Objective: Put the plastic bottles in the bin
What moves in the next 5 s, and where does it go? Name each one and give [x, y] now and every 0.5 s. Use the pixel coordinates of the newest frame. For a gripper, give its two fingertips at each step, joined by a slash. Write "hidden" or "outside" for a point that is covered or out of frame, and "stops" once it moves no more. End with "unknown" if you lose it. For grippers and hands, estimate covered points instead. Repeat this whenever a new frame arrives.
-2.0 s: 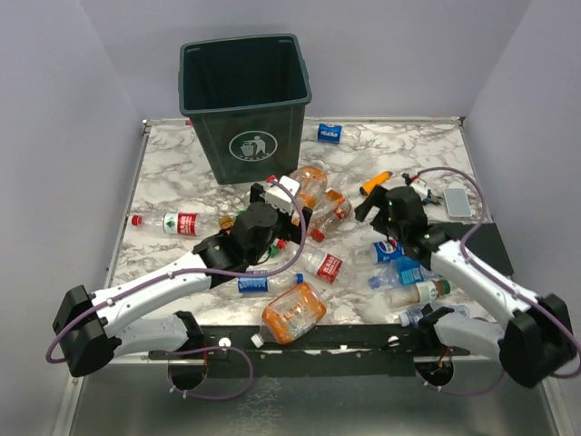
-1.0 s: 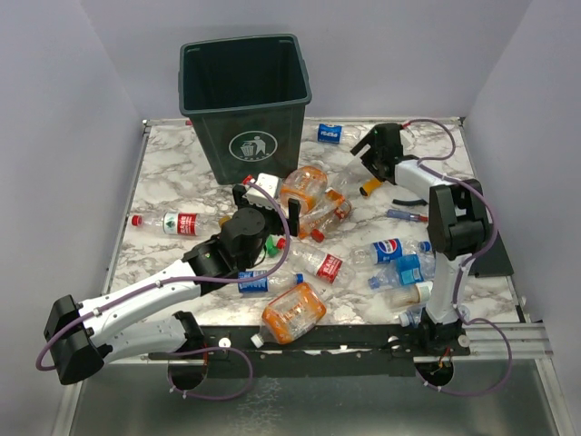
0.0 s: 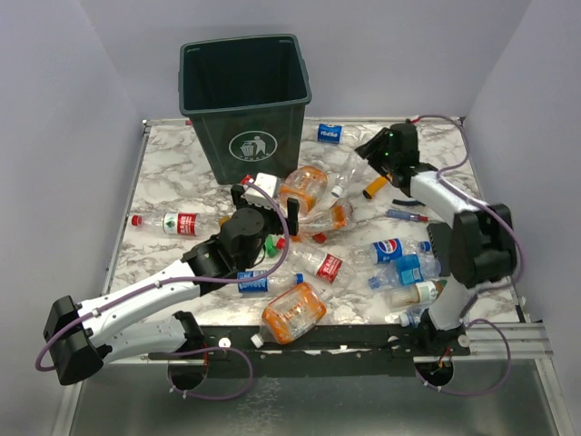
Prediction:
clear unlabelled plastic bottle: [350, 171] [355, 205] [357, 219] [361, 213] [361, 213] [362, 215] [350, 186] [342, 209] [350, 238] [350, 252] [354, 257]
robot's left gripper: [263, 194]/[298, 203] [264, 194]/[298, 205] [318, 218]/[339, 241] [339, 236]/[350, 260] [349, 251]/[353, 263] [353, 251]/[357, 261] [344, 231]/[349, 239] [294, 224]/[296, 234] [317, 215]/[314, 222] [319, 219]/[316, 226] [324, 221]/[321, 228]
robot's right gripper: [359, 151]/[369, 160] [356, 188]/[367, 186] [359, 208]/[363, 204] [370, 200]/[371, 194] [370, 201]/[371, 195] [369, 204]/[370, 198] [372, 186]/[381, 173] [384, 202]/[405, 183] [352, 233]/[367, 222] [349, 262]/[354, 248] [348, 263]/[350, 255]

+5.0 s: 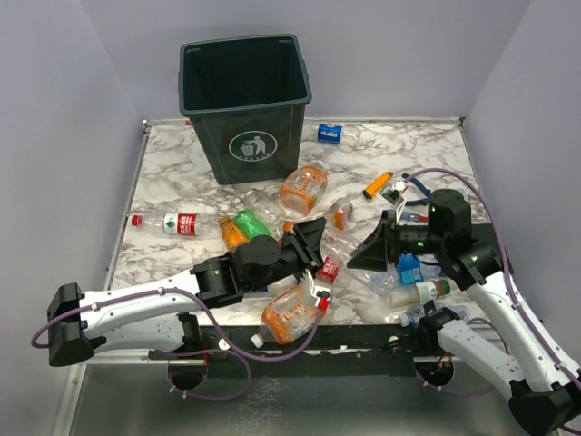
clear unlabelled plastic bottle: [354, 257] [365, 227] [368, 220] [369, 219] [369, 218] [365, 213] [362, 209] [313, 122] [266, 78] hidden hidden
robot's left gripper: [324, 221]/[321, 228] [314, 201]/[324, 235] [314, 188]/[342, 211] [293, 155]/[321, 155] [316, 151]/[335, 148] [348, 166]/[358, 169] [355, 165]/[359, 166] [318, 102]/[326, 105] [225, 26]/[237, 24] [227, 47]/[239, 45] [235, 46]/[277, 42]
robot's right gripper: [348, 263]/[350, 255] [361, 238]/[368, 228] [369, 222]/[376, 214] [369, 224]/[377, 215] [366, 224]/[373, 215] [359, 214]/[365, 207] [356, 220]/[367, 206] [388, 217]/[408, 197] [399, 221]/[423, 211] [403, 223]/[430, 215] [400, 221]/[428, 212]

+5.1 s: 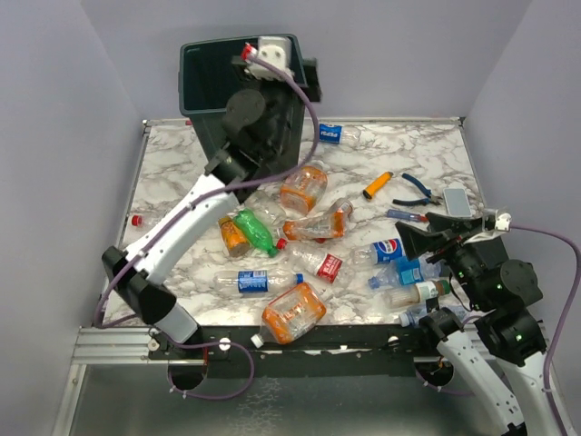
flattened orange-label bottle: [314, 226] [314, 226] [314, 226] [314, 226] [314, 226] [315, 225] [319, 212] [331, 205] [344, 204] [346, 203] [332, 187]
robot's left gripper: [267, 56]/[311, 59] [321, 159]/[354, 186] [301, 192]/[330, 220] [280, 199]/[313, 218] [277, 205]/[309, 225] [274, 203]/[307, 223] [274, 204]/[307, 222] [278, 203]/[311, 212] [291, 208]/[305, 201] [311, 196]/[323, 186] [308, 185]/[316, 181]
robot's right gripper: [399, 220]/[427, 211] [384, 217]/[410, 213] [367, 219]/[393, 222] [356, 215]/[382, 223] [331, 214]/[351, 224] [328, 218]/[341, 226] [340, 212]/[347, 215] [364, 210]/[371, 210] [374, 209]/[378, 209] [371, 208]/[374, 207] [364, 208]/[376, 205]

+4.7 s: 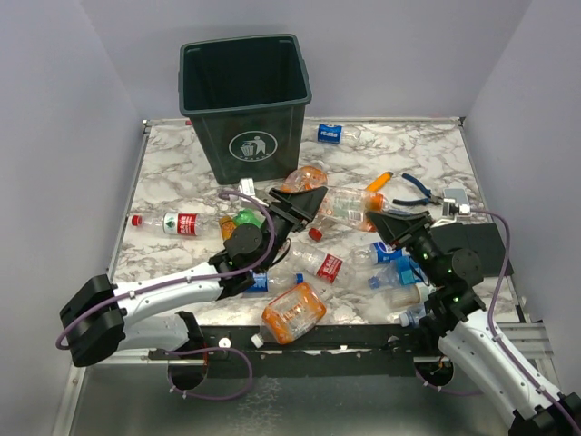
flattened orange-label bottle: [345, 205] [323, 175] [329, 207] [333, 233] [336, 242] [340, 243] [346, 235] [350, 231] [351, 230] [340, 181] [294, 82]
robot's left gripper: [317, 194]/[325, 187] [296, 156]/[309, 155] [332, 197]/[337, 212] [341, 198]/[345, 212] [326, 165]/[343, 188] [304, 168]/[326, 177] [293, 181]/[305, 178] [315, 188]/[322, 184] [326, 192]/[330, 190] [327, 184]/[330, 184] [264, 56]/[275, 55]
robot's right gripper: [369, 210]/[372, 209] [366, 204]/[385, 197] [351, 238]/[360, 213] [342, 243]/[344, 231] [346, 237]/[347, 233] [349, 226]/[349, 226] [356, 219]/[356, 219] [361, 217]/[361, 217] [360, 218]/[360, 217] [356, 222]/[368, 211] [377, 217]/[397, 203]

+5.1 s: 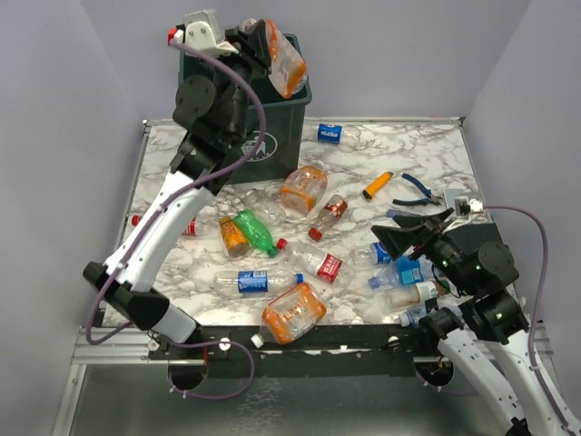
flattened orange-label bottle: [280, 57] [268, 67] hidden hidden hidden hidden hidden hidden hidden hidden hidden
small red-capped bottle: [329, 217] [329, 217] [329, 217] [329, 217] [329, 217] [328, 217] [335, 215] [348, 221] [352, 215] [352, 201] [352, 191]
robot's left gripper: [246, 23]/[258, 20] [241, 29]/[253, 26] [231, 77]/[271, 69] [231, 179]/[265, 182] [232, 205]/[263, 207] [234, 209]/[266, 210] [238, 203]/[270, 209] [254, 207]/[283, 218] [310, 200]/[332, 214] [337, 201]/[354, 217] [352, 214]/[359, 222]
robot's right gripper: [374, 224]/[394, 215] [380, 221]/[404, 217] [372, 186]/[400, 191] [348, 203]/[372, 214] [329, 198]/[350, 210] [331, 203]/[351, 216] [330, 203]/[342, 212] [342, 206]/[352, 212] [345, 198]/[353, 197] [349, 186]/[355, 181] [344, 182]/[349, 177]

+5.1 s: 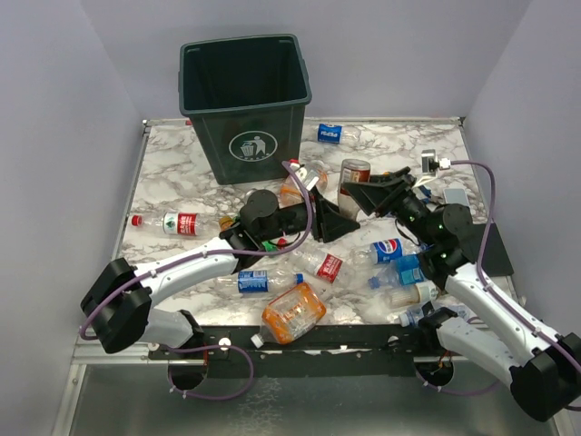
small red-capped bottle: [352, 191] [338, 178] [335, 194] [332, 225] [330, 222] [342, 212] [367, 193] [366, 189] [361, 188] [351, 181] [295, 90]
robot's left gripper: [353, 214]/[359, 222] [337, 194]/[346, 202] [320, 200]/[325, 214] [312, 203]/[310, 213] [312, 204]/[309, 214] [314, 190]/[318, 220] [312, 177]/[341, 196] [326, 161]/[332, 162] [347, 162]/[347, 167] [354, 166]/[355, 168] [283, 65]/[295, 64]
robot's right gripper: [344, 182]/[349, 176] [355, 188]/[370, 174] [358, 181]/[380, 172] [338, 228]/[357, 220] [331, 239]/[341, 233] [347, 230]/[356, 220] [363, 212]/[374, 202] [364, 206]/[375, 197] [354, 205]/[363, 196] [351, 209]/[361, 198] [368, 203]/[387, 187]

